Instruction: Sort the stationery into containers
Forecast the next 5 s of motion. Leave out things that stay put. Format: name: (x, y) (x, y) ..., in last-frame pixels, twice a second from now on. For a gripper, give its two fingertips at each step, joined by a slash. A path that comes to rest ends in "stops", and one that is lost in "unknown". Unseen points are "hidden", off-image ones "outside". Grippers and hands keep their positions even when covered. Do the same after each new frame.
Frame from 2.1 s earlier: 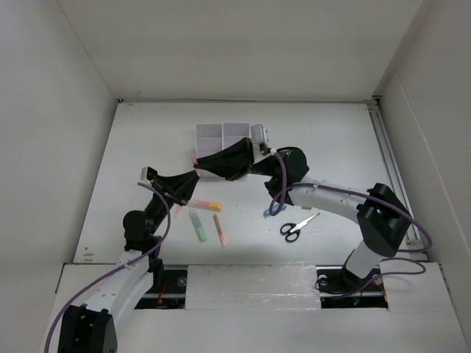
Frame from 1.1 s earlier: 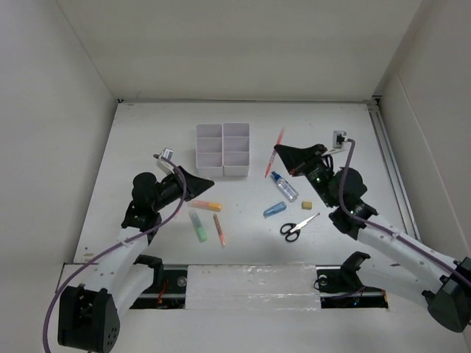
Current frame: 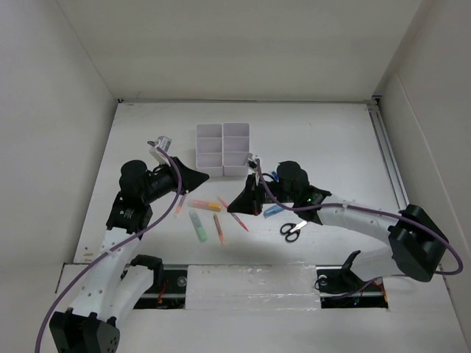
thin red pen: (233, 213) (229, 212) (226, 210) (227, 208) (238, 205) (246, 211) (241, 212) (241, 212) (242, 212) hidden hidden
robot's left gripper: (207, 175)/(207, 175) (209, 180)/(210, 180) (209, 180)/(209, 181) (207, 180)/(207, 180) (202, 177)/(203, 178) (200, 178)/(201, 178) (200, 179)/(201, 179) (195, 178)/(196, 178) (185, 176)/(186, 176) stops
robot's right gripper: (228, 209)/(228, 209) (223, 210)/(223, 210) (221, 205)/(221, 205) (222, 201)/(222, 201) (234, 192)/(234, 192) (243, 204)/(243, 204) (238, 204)/(253, 198) (243, 203)/(256, 188) (254, 207)/(258, 188) (251, 202)/(249, 184) (250, 208)/(244, 192)

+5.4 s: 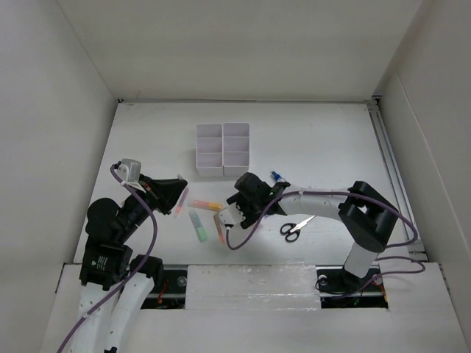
thin red pen: hidden hidden hidden hidden hidden hidden (227, 213) (225, 213) (222, 211) (223, 213) (232, 199)
slim orange marker: (219, 229) hidden hidden hidden hidden (218, 229) (218, 229) (211, 230) (206, 231) stops
robot's right gripper: (250, 212)/(241, 197) (242, 214)/(232, 202) (239, 221)/(227, 209) (233, 232)/(222, 223) (224, 228)/(217, 222) (227, 220)/(221, 214) (228, 214)/(223, 207) (229, 211)/(225, 205) (226, 210)/(224, 208) (226, 211)/(225, 209) (243, 212)/(243, 210)

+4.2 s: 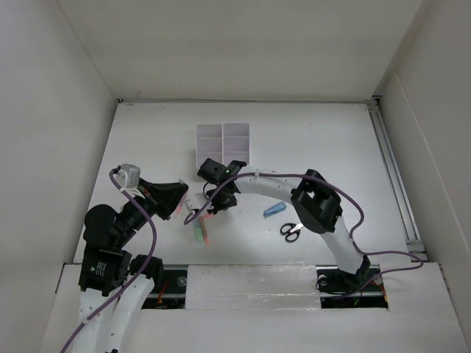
thin red pen: (220, 210) (225, 215) (237, 186) (247, 188) (245, 203) (232, 216) (228, 216) (227, 212) (226, 209) (225, 207) (222, 207)
clear pen cap: (182, 182) (182, 182) (184, 177) (195, 173) (208, 177) (208, 177) (209, 178) (209, 180) stops
robot's left gripper: (185, 183)/(186, 184) (185, 183)/(186, 183) (183, 180)/(184, 180) (200, 172)/(201, 172) (210, 177)/(210, 178) (211, 177)/(211, 178) (211, 179)/(211, 179) (211, 180)/(211, 181) stops
robot's right gripper: (225, 210)/(224, 208) (232, 216)/(231, 214) (244, 182)/(244, 180) (251, 191)/(252, 189) (244, 210)/(244, 208) (233, 221)/(233, 220) (229, 223)/(230, 221) (227, 216)/(228, 215) (227, 214)/(228, 212) (227, 212)/(227, 210) (222, 211)/(222, 209)

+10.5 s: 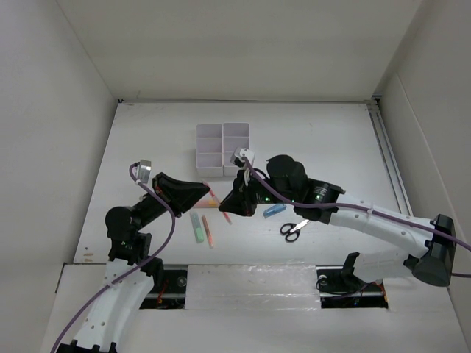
thin red pen: (218, 204) (212, 198) (210, 186) (212, 162) (232, 125) (233, 114) (237, 114) (238, 115) (237, 115) hidden hidden
clear pen cap: (205, 185) (203, 179) (202, 167) (205, 142) (230, 107) (231, 97) (235, 98) (236, 99) (235, 99) hidden hidden
robot's left gripper: (208, 185)/(209, 186) (208, 187)/(210, 190) (208, 190)/(211, 196) (197, 182)/(205, 188) (182, 178)/(202, 181) (187, 180)/(206, 185) (190, 180)/(208, 187) (191, 180)/(208, 188) (190, 179)/(207, 187) (187, 178)/(205, 185) (137, 180)/(159, 164)
robot's right gripper: (219, 205)/(219, 204) (211, 198)/(212, 197) (210, 190)/(211, 188) (213, 170)/(214, 169) (231, 129)/(232, 128) (232, 121)/(233, 119) (237, 119)/(239, 118) (237, 118)/(238, 117) (235, 125)/(238, 121) (233, 139)/(246, 126) (205, 165)/(224, 148)

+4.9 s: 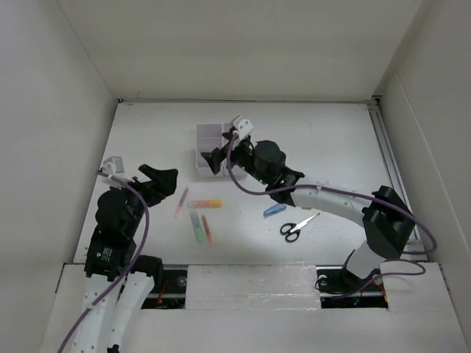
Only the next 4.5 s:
slim orange marker: (207, 231) (207, 231) (207, 231) (207, 231) (207, 231) (207, 231) (207, 231) (215, 208) (225, 179) (236, 128)
robot's left gripper: (154, 180)/(175, 169) (115, 188)/(135, 166) (111, 191)/(130, 169) (107, 194)/(125, 172) (109, 194)/(127, 172) (109, 194)/(127, 172) stops
robot's right gripper: (203, 150)/(224, 133) (203, 195)/(218, 178) (191, 202)/(193, 181) (206, 200)/(217, 192) (206, 218)/(215, 213) (206, 223)/(214, 219) (204, 225)/(212, 221) (208, 222)/(210, 221) (216, 187)/(218, 186) (229, 113)/(230, 111)

